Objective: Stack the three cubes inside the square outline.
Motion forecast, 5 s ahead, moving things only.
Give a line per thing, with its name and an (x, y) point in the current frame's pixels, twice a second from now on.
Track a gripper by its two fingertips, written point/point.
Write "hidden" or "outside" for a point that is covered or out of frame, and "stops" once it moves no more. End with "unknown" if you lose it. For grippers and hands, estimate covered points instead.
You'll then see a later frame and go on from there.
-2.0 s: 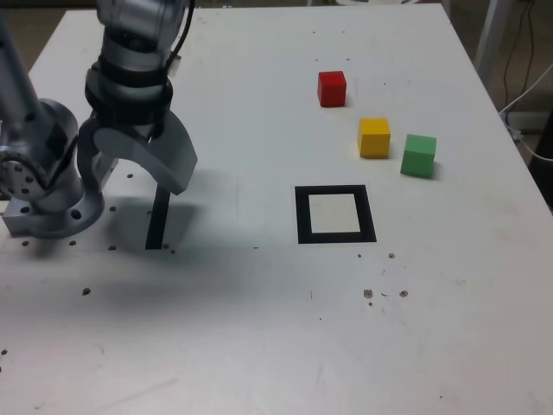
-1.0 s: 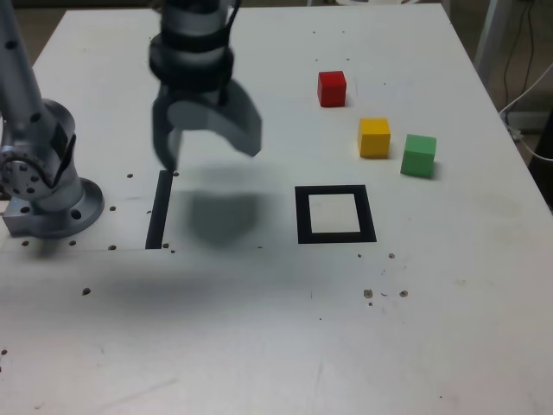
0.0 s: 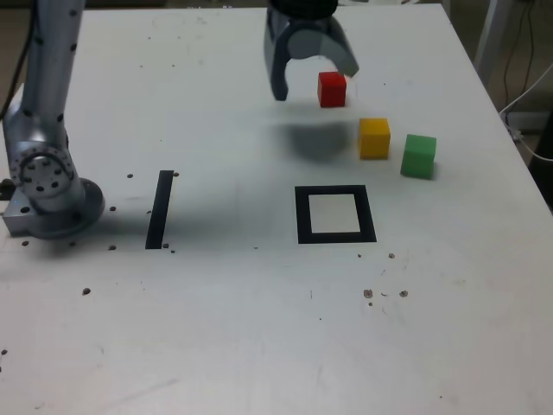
red cube: (332, 89) (332, 89) (332, 89) (330, 89) (327, 85) (317, 86) (319, 122) (328, 170) (328, 196) (332, 205) (333, 206)
gripper: (346, 92)/(283, 90) (358, 95)/(301, 92) (355, 104)/(316, 102) (334, 101)/(318, 100) (329, 100)/(313, 98) (328, 90)/(309, 88) (329, 136)/(307, 134) (337, 181)/(315, 180) (339, 210)/(317, 208) (369, 221)/(318, 216) (384, 216)/(310, 210)

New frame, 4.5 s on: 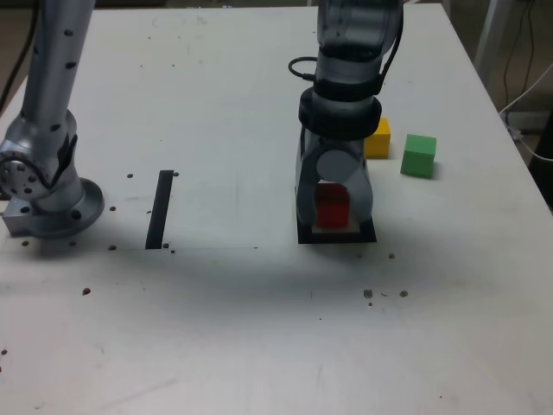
yellow cube: (374, 138) (374, 138) (374, 138) (374, 138) (374, 138) (373, 138) (363, 137) (346, 128) (337, 140) (337, 164) (337, 177)
gripper: (369, 221)/(318, 216) (384, 216)/(310, 210) (377, 143)/(306, 143) (405, 122)/(340, 118) (386, 143)/(345, 137) (367, 145)/(349, 142) (365, 145)/(348, 143) (351, 127)/(332, 124) (340, 148)/(319, 144) (344, 171)/(322, 167) (342, 186)/(321, 181)

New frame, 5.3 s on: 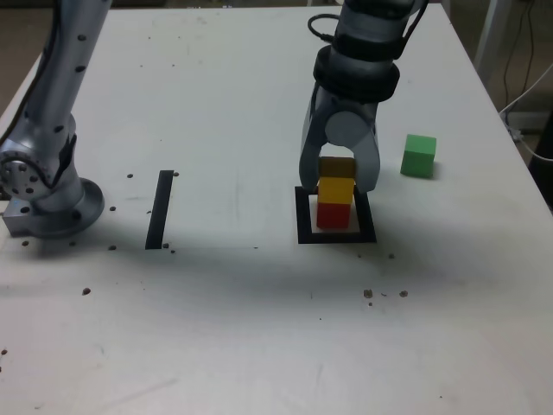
green cube: (419, 156) (419, 156) (419, 156) (419, 156) (419, 156) (419, 156) (418, 156) (412, 151) (398, 125) (360, 116) (340, 133)
gripper: (342, 188)/(321, 184) (388, 202)/(318, 187) (382, 179)/(310, 165) (407, 123)/(335, 108) (464, 136)/(391, 119) (454, 169)/(390, 149) (416, 168)/(397, 163) (416, 169)/(398, 163) (415, 146)/(396, 141) (365, 124)/(344, 120) (344, 150)/(322, 146)

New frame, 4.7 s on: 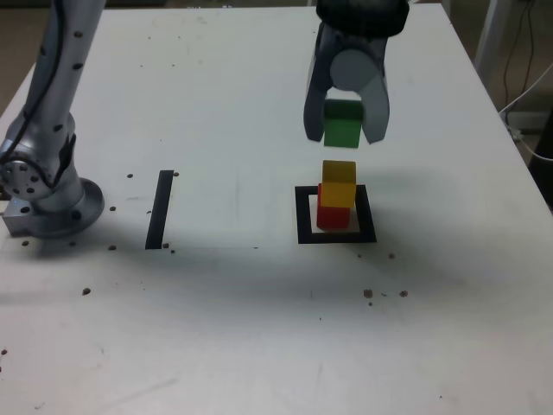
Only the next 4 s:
green cube: (343, 124) (338, 141) (339, 149) (338, 154) (337, 158) stops
gripper: (350, 139)/(328, 135) (344, 157)/(322, 153) (344, 166)/(322, 161) (350, 174)/(321, 167) (396, 181)/(317, 163) (395, 183)/(316, 164) (385, 149)/(303, 134) (302, 131)/(220, 118) (233, 173)/(155, 157)

